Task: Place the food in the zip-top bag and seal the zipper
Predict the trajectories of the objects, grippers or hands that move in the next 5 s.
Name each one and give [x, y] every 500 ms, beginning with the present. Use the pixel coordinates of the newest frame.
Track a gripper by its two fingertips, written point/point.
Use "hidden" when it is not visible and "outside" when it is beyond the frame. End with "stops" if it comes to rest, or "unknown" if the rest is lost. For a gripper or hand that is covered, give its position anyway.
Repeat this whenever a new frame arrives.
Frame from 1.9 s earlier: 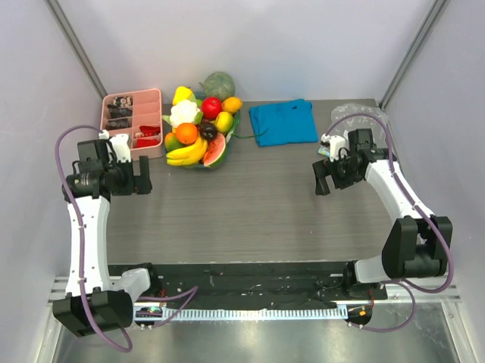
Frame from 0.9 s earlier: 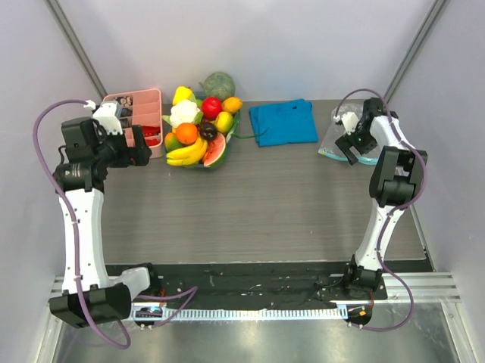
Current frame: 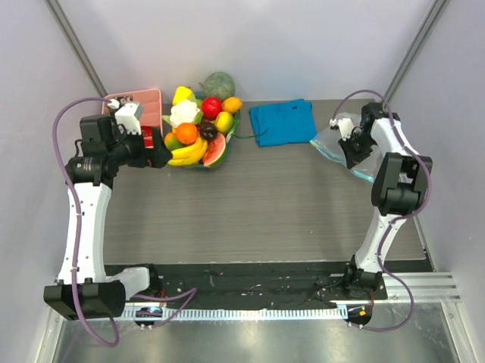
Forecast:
clear zip-top bag with blue zipper: [351, 147] [324, 153] [308, 157] [308, 162] [305, 167] [307, 176] [306, 177] [308, 175] [302, 171] [305, 179] [301, 177]
robot's left gripper: [146, 152]/[172, 154] [205, 151]/[227, 153] [258, 151]/[276, 151] [270, 154]/[286, 155] [276, 163]/[280, 163] [280, 171]/[280, 171] [281, 170]/[281, 170] [285, 170]/[285, 170] [284, 168]/[284, 168] [282, 172]/[282, 172] [280, 172]/[280, 172]
robot's right gripper: [348, 167]/[348, 167] [311, 167]/[311, 167] [295, 168]/[295, 168] [289, 174]/[289, 174] [286, 176]/[287, 176] [287, 159]/[296, 160] [278, 173]/[295, 168] [281, 179]/[295, 173] [283, 173]/[294, 167] [282, 172]/[296, 164] [293, 172]/[294, 171]

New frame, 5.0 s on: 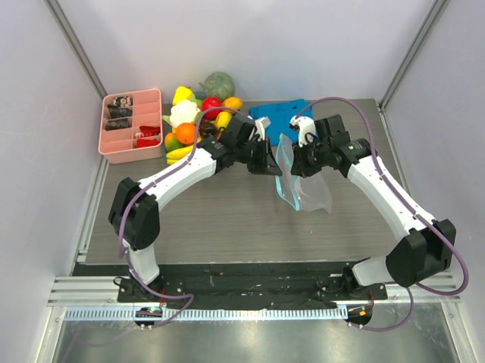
clear zip-top bag with blue zipper: [302, 177] [295, 179] [300, 182] [306, 184] [303, 182] [302, 182] [281, 175] [264, 173] stops
round orange: [186, 133] [186, 133] [186, 133] [186, 133] [186, 133] [187, 134] [187, 128] [211, 120] [254, 142] [265, 183] [272, 197]
robot's left gripper: [280, 172]/[280, 172] [255, 168]/[256, 168] [231, 154]/[253, 160] [167, 127]/[194, 125] [170, 131]/[195, 128] [173, 132]/[196, 129] [177, 132]/[195, 128] [189, 111]/[207, 110] [256, 138]/[271, 145] [241, 152]/[262, 165] [183, 131]/[205, 141]
robot's right gripper: [293, 172]/[294, 171] [312, 170]/[312, 170] [308, 174]/[308, 174] [300, 167]/[300, 167] [295, 165]/[295, 165] [292, 167]/[292, 167] [281, 165]/[281, 165] [273, 163]/[273, 163] [273, 165]/[273, 165] stops

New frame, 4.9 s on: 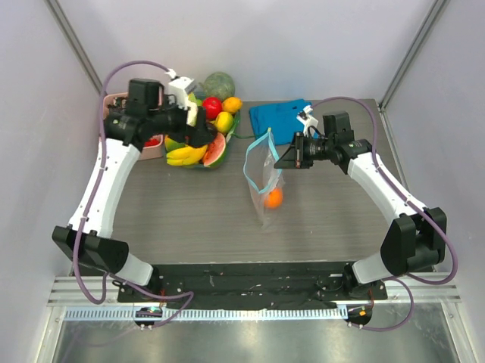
clear zip-top bag with blue zipper: [264, 177] [264, 177] [264, 177] [264, 177] [264, 177] [265, 177] [266, 177] [267, 178] [271, 179] stops
bunch of yellow bananas: [188, 152] [188, 152] [188, 152] [189, 150] [189, 151] [188, 152] [193, 148] [235, 144] [266, 160] [268, 165] [265, 174]
dark purple round fruit: [208, 131] [208, 131] [208, 131] [208, 130] [209, 129] [209, 131] hidden [198, 147] hidden hidden hidden
robot's left gripper: [192, 130]/[214, 140] [172, 144]/[190, 158] [178, 149]/[190, 160] [183, 154]/[187, 159] [183, 154]/[187, 159] [180, 153]/[183, 158] [178, 160]/[181, 165] [227, 144]/[229, 151] [261, 170]/[262, 169] [256, 165]/[257, 161] [256, 178]/[260, 172]
robot's right gripper: [276, 166]/[276, 166] [276, 167]/[276, 167] [276, 167]/[276, 167] [275, 166]/[275, 166] [275, 166]/[275, 166] [275, 165]/[275, 165] [275, 165]/[275, 165] [277, 167]/[277, 167] [285, 168]/[285, 168] [290, 168]/[290, 168] [290, 167]/[290, 167]

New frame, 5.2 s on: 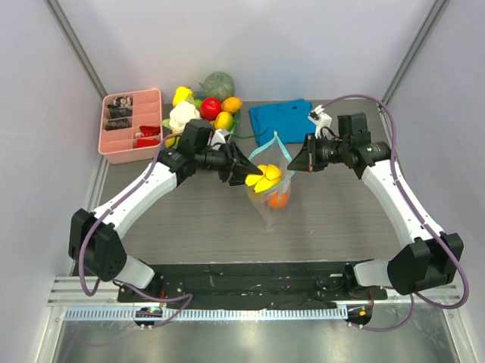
clear zip-top bag with blue zipper: [270, 179] [269, 178] [272, 178] [269, 178] [263, 179] [262, 186] [262, 187] [262, 187] [262, 185] stops
round orange: [277, 197] [280, 199] [281, 201] [275, 200] [260, 199] [259, 208] [259, 208] [259, 208] [259, 207] [260, 206] [265, 205]
bunch of yellow bananas: [264, 179] [270, 177] [273, 177] [269, 176] [258, 176] [256, 184] [255, 185] [255, 184] [256, 183] [256, 182] [259, 180]
dark purple round fruit: hidden [198, 147] hidden hidden hidden [198, 147] [198, 147] [198, 147] [202, 145] [244, 134] [267, 194]
robot's left gripper: [258, 180]/[262, 174] [248, 152]/[263, 139] [229, 156]/[250, 156] [255, 163]/[255, 163] [249, 173]/[249, 173] [193, 137]/[216, 139] [186, 139]/[201, 142] [189, 142]/[205, 145] [191, 142]/[203, 144] [229, 111]/[241, 119] [256, 149]/[274, 163]
robot's right gripper: [290, 167]/[290, 167] [290, 168]/[290, 168] [290, 169]/[290, 169] [289, 169]/[289, 169] [286, 173]/[286, 173] [287, 177]/[287, 177] [287, 176]/[287, 176] [287, 175]/[287, 175] [287, 173]/[287, 173] [284, 172]/[284, 172] [283, 170]/[283, 170]

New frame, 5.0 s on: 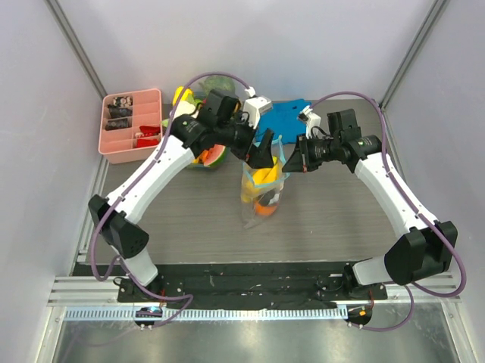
bunch of yellow bananas: [259, 180] [260, 179] [261, 179] [261, 179] [261, 179] [261, 179] [261, 179] [261, 179] [261, 180] [264, 183] [265, 190]
green and orange mango: hidden [176, 148] [176, 148] [174, 148] [176, 145] [174, 149] [189, 149] [245, 153] [268, 158] hidden hidden
robot's left gripper: [255, 149]/[273, 163] [166, 140]/[190, 140] [162, 145]/[186, 145] [168, 145]/[182, 145] [163, 139]/[185, 138] [167, 149]/[189, 149] [169, 143]/[183, 144] [238, 128]/[249, 136] [260, 160]/[272, 166] [269, 165]/[282, 168] [263, 177]/[278, 180]

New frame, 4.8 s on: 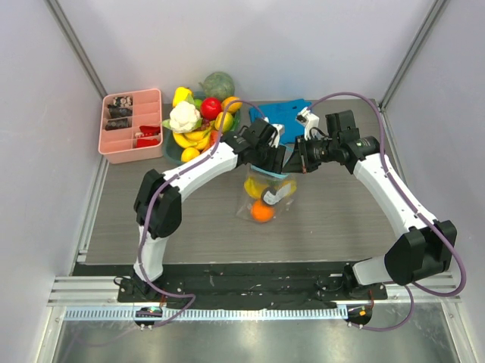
round orange: [262, 211] [270, 216] [278, 216] stops
bunch of yellow bananas: [268, 188] [260, 194] [271, 194] stops
dark purple round fruit: [269, 197] [275, 197] [282, 197] stops
green and orange mango: hidden [258, 191] [269, 191] stops
yellow-green citrus fruit: [224, 122] hidden [224, 122] [224, 122] [224, 123] [223, 124] [227, 116] [243, 136] [263, 165] stops
robot's left gripper: [268, 175]/[281, 178] [253, 161]/[275, 166] [201, 127]/[226, 128] [211, 113]/[233, 115] [214, 118]/[234, 119] [220, 120]/[231, 121] [218, 109]/[230, 111] [264, 157]/[274, 160] [228, 123]/[249, 124] [206, 108]/[228, 115] [198, 103]/[220, 112]

